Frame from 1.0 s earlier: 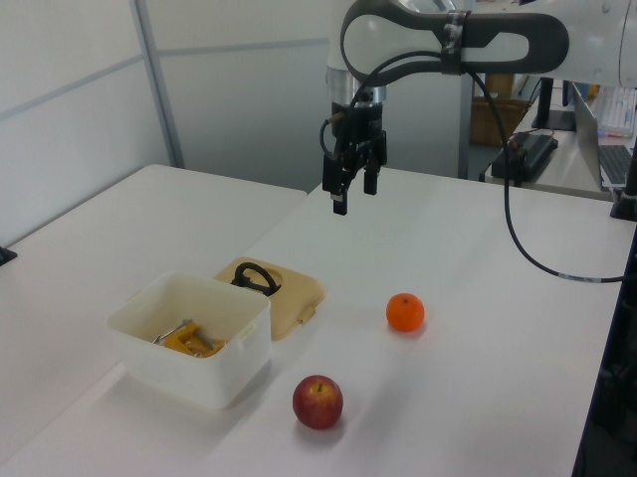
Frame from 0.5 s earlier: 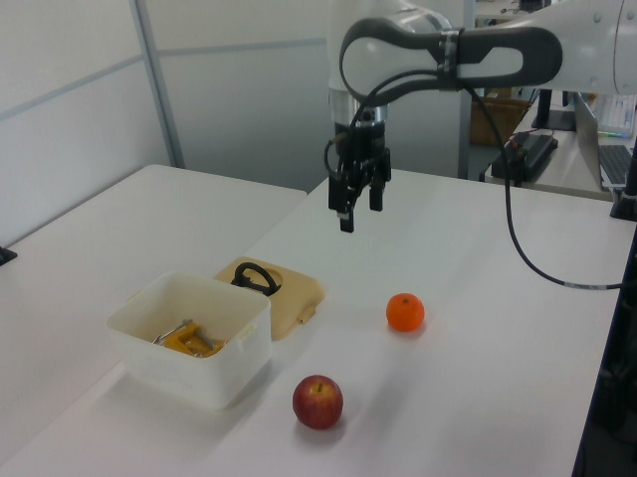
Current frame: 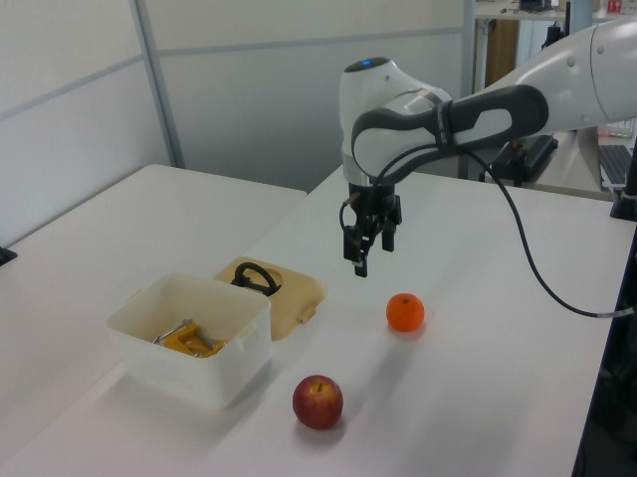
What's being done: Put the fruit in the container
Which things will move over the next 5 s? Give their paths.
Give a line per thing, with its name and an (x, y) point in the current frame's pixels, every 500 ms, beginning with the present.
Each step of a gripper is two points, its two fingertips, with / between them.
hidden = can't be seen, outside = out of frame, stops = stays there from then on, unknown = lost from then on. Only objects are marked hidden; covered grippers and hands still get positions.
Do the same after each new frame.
orange: (405, 312) (405, 312) (407, 311) (398, 300) (332, 255) (254, 290) (235, 338) stops
red apple: (317, 401) (317, 401) (317, 401) (317, 401) (317, 401) (317, 401) (317, 401) (317, 401) (317, 401) (314, 403) (289, 362)
gripper: (387, 251)/(362, 274) (408, 277)/(385, 304) (420, 292)/(400, 321) (415, 298)/(397, 322) (343, 245)/(314, 259) (269, 289)/(232, 300) (255, 301)/(208, 315) (318, 304)/(283, 336) (338, 365)/(308, 405) (335, 391)/(306, 433) (306, 367)/(275, 400)

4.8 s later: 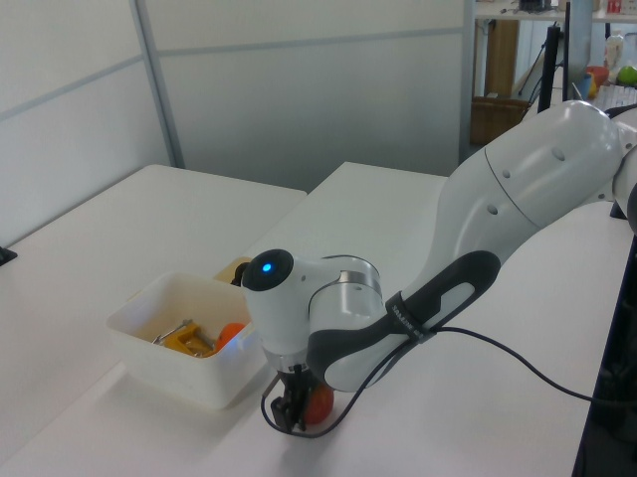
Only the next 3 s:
red apple: (309, 398) (269, 326) (246, 304) (243, 311) stops
gripper: (330, 391)/(303, 427) (286, 327)/(249, 354) (265, 290)/(223, 306) (264, 292)/(219, 310) (334, 253)/(303, 282) (369, 219)/(345, 247) (370, 213)/(345, 240)

